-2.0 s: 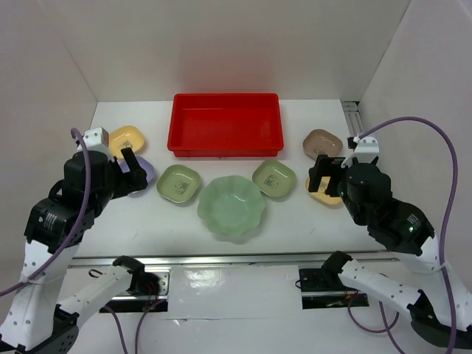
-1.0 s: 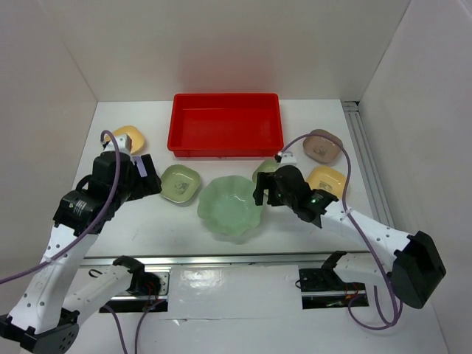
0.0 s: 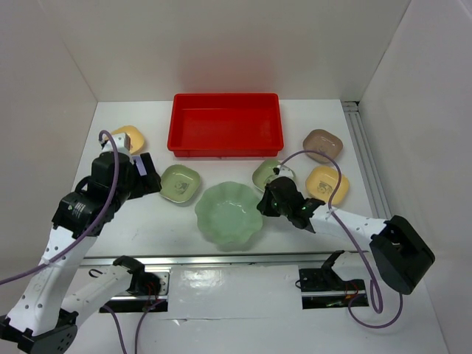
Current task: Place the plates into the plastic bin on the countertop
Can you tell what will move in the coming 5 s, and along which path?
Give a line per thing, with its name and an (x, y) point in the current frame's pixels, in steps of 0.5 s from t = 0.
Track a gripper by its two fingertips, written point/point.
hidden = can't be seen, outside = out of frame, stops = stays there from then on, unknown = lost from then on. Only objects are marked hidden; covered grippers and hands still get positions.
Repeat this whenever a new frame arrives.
large green scalloped plate: (229, 214) (231, 214) (221, 164) (225, 123) stops
small green square plate: (274, 178) (274, 178) (274, 178) (274, 178) (274, 178) (274, 178) (274, 178) (274, 178) (274, 180) (274, 183) (228, 118)
robot's left gripper: (131, 182)/(159, 177) (129, 182)/(158, 177) (129, 182)/(157, 177) (131, 185)/(159, 180) (132, 185)/(160, 181) (159, 190)/(183, 189) (207, 189)/(227, 188) (240, 180)/(261, 181) (255, 183)/(257, 183) (251, 187)/(251, 187) (206, 121)/(206, 121)
robot's right gripper: (259, 207)/(260, 207) (258, 201)/(260, 202) (252, 154)/(252, 154) (252, 105)/(252, 105) (246, 115)/(254, 122) (243, 92)/(260, 99) (284, 122)/(310, 126) (297, 135)/(325, 137) (296, 138)/(323, 139) (300, 139)/(326, 140) (304, 136)/(331, 138)

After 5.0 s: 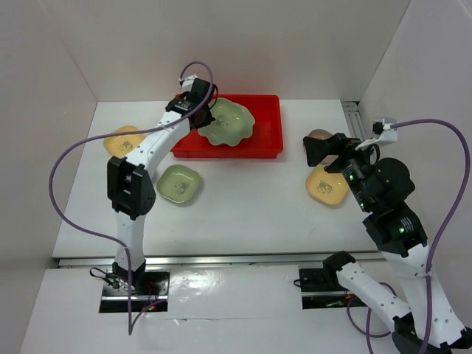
small green square plate: (178, 184) (178, 184) (178, 184) (178, 184) (179, 184) (185, 189) (203, 171) (230, 99) (226, 116) (225, 119) (226, 125)
robot's left gripper: (204, 122)/(204, 122) (205, 119)/(208, 117) (196, 119)/(216, 113) (116, 132)/(139, 114) (129, 165)/(153, 150) (126, 163)/(149, 147) (128, 165)/(151, 150) (143, 163)/(167, 152) (148, 164)/(172, 154) stops
robot's right gripper: (304, 136)/(331, 138) (276, 150)/(298, 148) (219, 199)/(239, 191) (197, 186)/(216, 180) (190, 179)/(207, 176) (205, 183)/(206, 182) (218, 158)/(219, 158) (249, 92)/(250, 93) (241, 112)/(242, 112) (241, 113)/(242, 113) (227, 113)/(248, 115)

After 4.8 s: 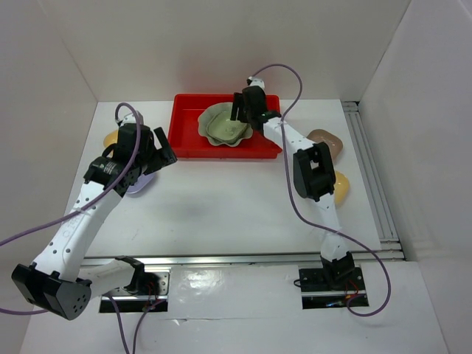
purple square plate: (133, 175) (133, 175) (133, 175) (132, 172) (129, 154) (172, 106) (217, 102) (229, 116) (226, 122) stops
robot's left gripper: (149, 165)/(174, 155) (131, 173)/(153, 158) (112, 201)/(125, 181) (124, 198)/(126, 193) (119, 186)/(119, 185) (162, 116)/(163, 115) (205, 120)/(205, 120) (218, 133)/(219, 133) (213, 135)/(219, 130) (209, 125)/(226, 111) (195, 122)/(214, 110)
robot's right gripper: (232, 114)/(248, 116) (227, 98)/(250, 99) (233, 140)/(255, 136) (232, 140)/(254, 135) (247, 130)/(271, 126) (281, 136)/(307, 141) (322, 145)/(346, 161) (327, 161)/(350, 178) (319, 175)/(342, 191) (340, 183)/(359, 203) (344, 187)/(361, 206)

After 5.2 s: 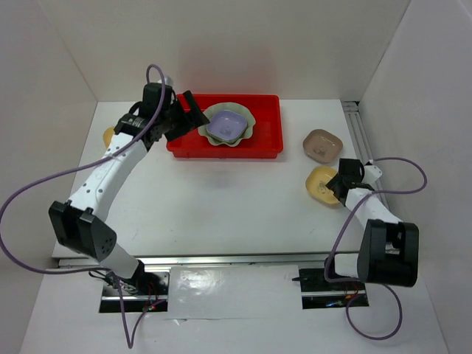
yellow square plate: (327, 185) (329, 178) (294, 149) (251, 104) (227, 107) (223, 121) (225, 124) stops
yellow square plate: (122, 138) hidden hidden hidden (122, 138) (122, 138) (122, 138) (123, 138) (131, 133) (134, 131) (138, 130)
robot's left gripper: (187, 132)/(208, 121) (169, 132)/(191, 121) (155, 136)/(177, 124) (143, 148)/(165, 136) (139, 159)/(160, 145) (137, 162)/(158, 148) (128, 162)/(148, 147) (116, 146)/(133, 132) (123, 150)/(140, 138) (124, 148)/(137, 140) (129, 142)/(129, 142)
robot's right gripper: (336, 189)/(353, 205) (343, 193)/(343, 193) (328, 172)/(328, 172) (260, 116)/(260, 116) (243, 120)/(243, 120) (230, 125)/(239, 131) (224, 106)/(244, 119) (229, 150)/(253, 152) (234, 178)/(256, 175) (234, 176)/(256, 175) (241, 171)/(263, 170)

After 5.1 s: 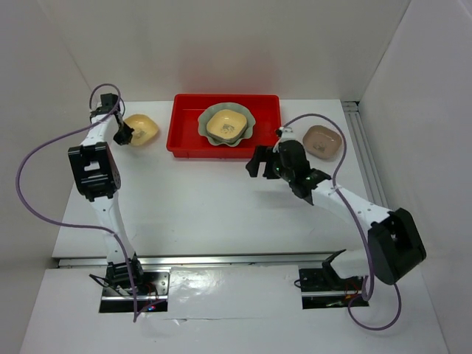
yellow square plate: (139, 130) (171, 80) (218, 100) (225, 114) (226, 122) (226, 122) (226, 122) (226, 122) (226, 122) hidden hidden
brown square plate: (322, 142) (322, 142) (322, 142) (322, 142) (322, 142) (321, 139) (312, 125) (276, 102) (229, 106) (227, 116) (225, 123)
robot's left gripper: (127, 142)/(127, 142) (148, 95)/(148, 95) (203, 108)/(203, 108) (206, 113)/(210, 113) (193, 100)/(211, 101) (171, 61)/(194, 62) (136, 110)/(159, 101) (144, 132)/(167, 125) (150, 149)/(172, 143) (151, 155)/(173, 149) (153, 155)/(175, 149)
robot's right gripper: (248, 165)/(269, 166) (316, 147)/(336, 159) (328, 151)/(347, 166) (327, 153)/(345, 167) (331, 141)/(348, 156) (337, 144)/(337, 144) (339, 130)/(339, 130) (288, 106)/(288, 106) (249, 115)/(249, 115) (246, 119)/(247, 120) (226, 105)/(245, 117)

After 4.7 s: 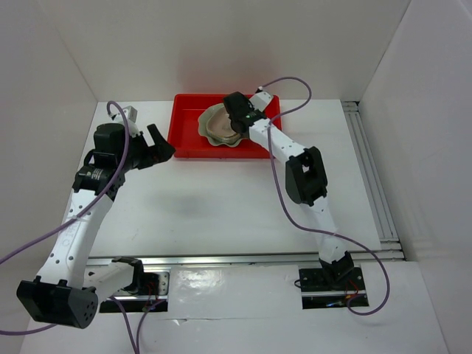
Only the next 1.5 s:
robot's left gripper: (151, 155)/(174, 148) (151, 154)/(173, 148) (142, 164)/(167, 159) (129, 187)/(155, 182)
robot's right gripper: (239, 116)/(248, 123) (227, 100)/(250, 110) (257, 152)/(287, 154) (283, 170)/(314, 169)

